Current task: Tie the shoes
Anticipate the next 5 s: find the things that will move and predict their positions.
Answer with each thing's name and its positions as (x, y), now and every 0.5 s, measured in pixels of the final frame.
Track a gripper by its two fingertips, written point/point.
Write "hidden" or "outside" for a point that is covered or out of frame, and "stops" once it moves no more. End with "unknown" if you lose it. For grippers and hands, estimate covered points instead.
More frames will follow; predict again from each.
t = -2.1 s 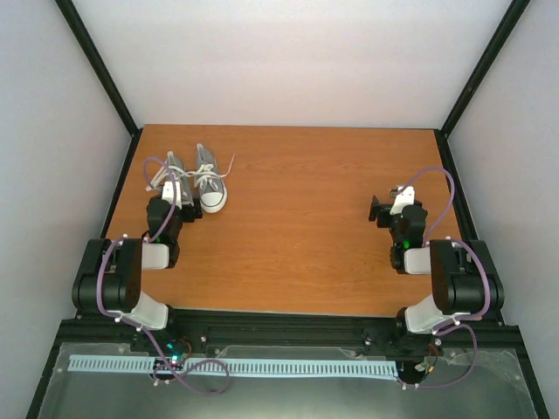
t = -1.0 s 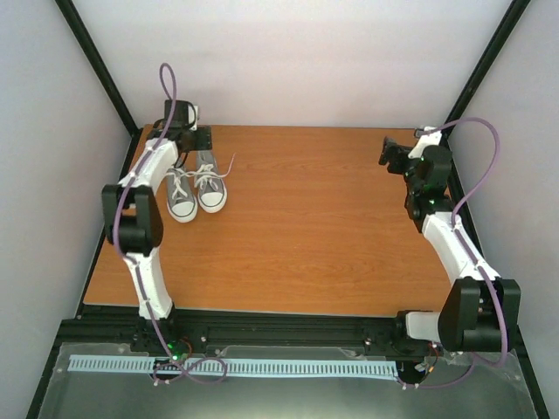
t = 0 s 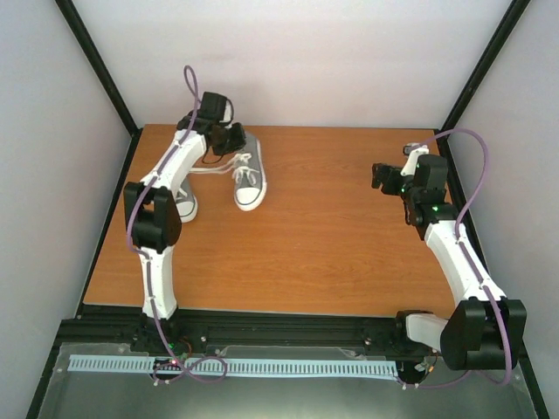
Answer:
grey sneaker with white laces: (249, 172) (297, 213) (308, 223) (326, 233) (328, 241) stops
robot's left gripper: (244, 145)/(244, 144) (296, 183)/(296, 183) (305, 194)/(306, 193) (317, 210)/(336, 207) (282, 176)/(304, 185) (307, 240)/(308, 259) (303, 238)/(300, 262) (304, 239)/(304, 239) (272, 221)/(272, 221) (276, 206)/(276, 206) (258, 206)/(270, 223)
robot's right gripper: (374, 166)/(404, 170) (373, 175)/(402, 178) (363, 184)/(389, 186) (361, 190)/(387, 193) (335, 218)/(351, 218) (326, 242)/(341, 242) (333, 242)/(336, 242) (346, 232)/(347, 232) (397, 203)/(398, 203) (385, 191)/(385, 191) (376, 192)/(377, 192)

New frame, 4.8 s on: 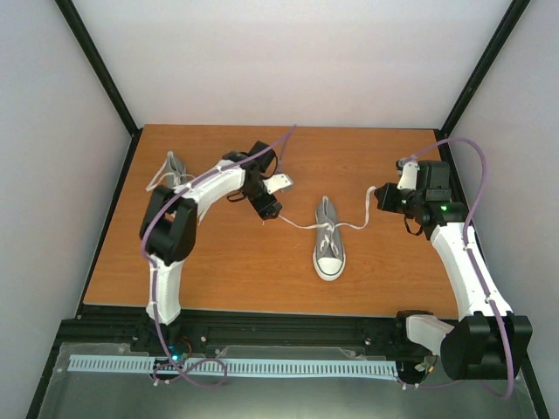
robot's left gripper: (263, 199)/(276, 217) (262, 219)/(262, 219) (296, 230)/(296, 230) (302, 224)/(302, 224) (313, 188)/(313, 188) (316, 187)/(316, 187) (317, 188)/(318, 189) (312, 191)/(321, 206) (320, 211)/(325, 219) (316, 216)/(319, 221) (322, 212)/(322, 212)
robot's right gripper: (376, 192)/(377, 192) (375, 193)/(376, 193) (325, 204)/(325, 204) (307, 205)/(319, 205) (316, 203)/(326, 202) (314, 195)/(319, 194) (327, 189)/(328, 189) (345, 191)/(346, 191) (345, 195)/(346, 196) (345, 197)/(346, 198) (342, 206)/(343, 206)

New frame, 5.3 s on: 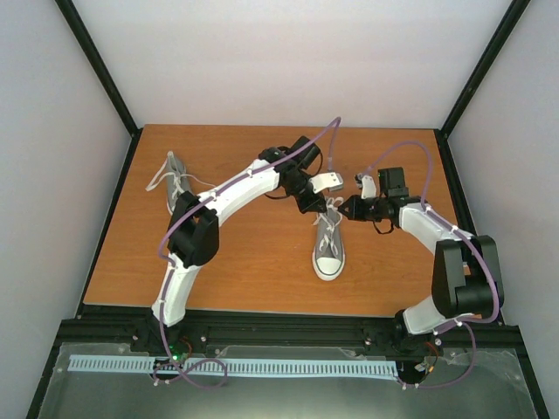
robot's left gripper: (325, 211)/(325, 211) (324, 213)/(324, 213) (324, 213)/(324, 213) (323, 211)/(323, 211) (323, 209)/(323, 209) (326, 205)/(326, 206) (323, 202)/(323, 202) (320, 201)/(320, 201) (320, 200)/(320, 200) (317, 199)/(318, 199) (317, 203)/(317, 203)
robot's right gripper: (339, 209)/(340, 209) (329, 222)/(332, 222) (338, 220)/(353, 219) (334, 219)/(342, 217) (325, 223)/(329, 222) (329, 211)/(333, 209) (322, 209)/(328, 206) (317, 203)/(325, 199) (318, 199)/(319, 199) (327, 200)/(328, 200) (328, 218)/(329, 218)

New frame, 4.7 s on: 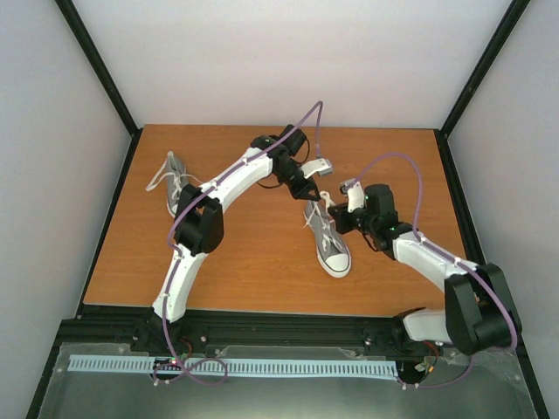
robot's right gripper: (329, 209)/(330, 209) (327, 224)/(328, 224) (329, 218)/(332, 217) (327, 212)/(345, 207) (322, 200)/(331, 194) (316, 204)/(318, 203) (321, 206)/(321, 205) (323, 208)/(332, 201) (321, 212)/(327, 193) (320, 210)/(320, 200) (319, 215)/(319, 214)

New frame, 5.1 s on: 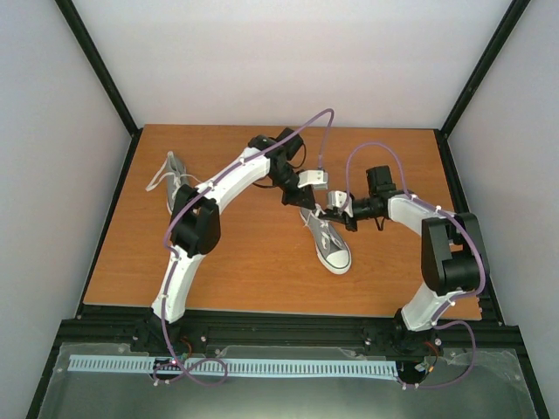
robot's left gripper: (313, 206)/(313, 208) (313, 198)/(314, 210) (307, 196)/(307, 217) (319, 196)/(321, 214) (318, 199)/(320, 215) (312, 197)/(316, 210) (316, 206)/(319, 221) (318, 206)/(319, 211) stops
robot's right gripper: (319, 217)/(319, 216) (319, 219)/(319, 218) (320, 216)/(320, 215) (320, 211)/(320, 211) (321, 213)/(321, 212) (320, 212)/(320, 211) (320, 211)/(320, 210) (321, 211)/(321, 211) (328, 211)/(330, 204) (324, 217)/(327, 211) (321, 215)/(324, 208)

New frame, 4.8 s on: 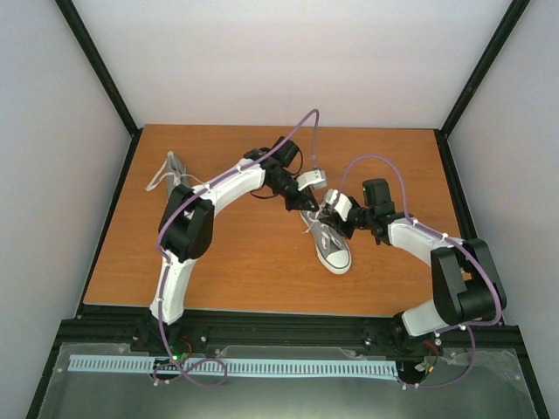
robot's left gripper: (318, 210)/(318, 210) (319, 210)/(319, 210) (319, 210)/(319, 210) (318, 208)/(318, 209) (317, 207)/(317, 208) (318, 207)/(318, 207) (318, 207)/(318, 207) (318, 208)/(318, 208) (317, 209)/(317, 209) (318, 205)/(321, 213) (311, 178)/(319, 202)
robot's right gripper: (320, 220)/(323, 213) (321, 212)/(325, 203) (320, 213)/(320, 212) (324, 215)/(324, 214) (325, 220)/(329, 214) (322, 217)/(327, 211) (325, 217)/(325, 216) (318, 218)/(318, 217) (327, 231)/(332, 228) (340, 201)/(352, 196) (333, 221)/(344, 219)

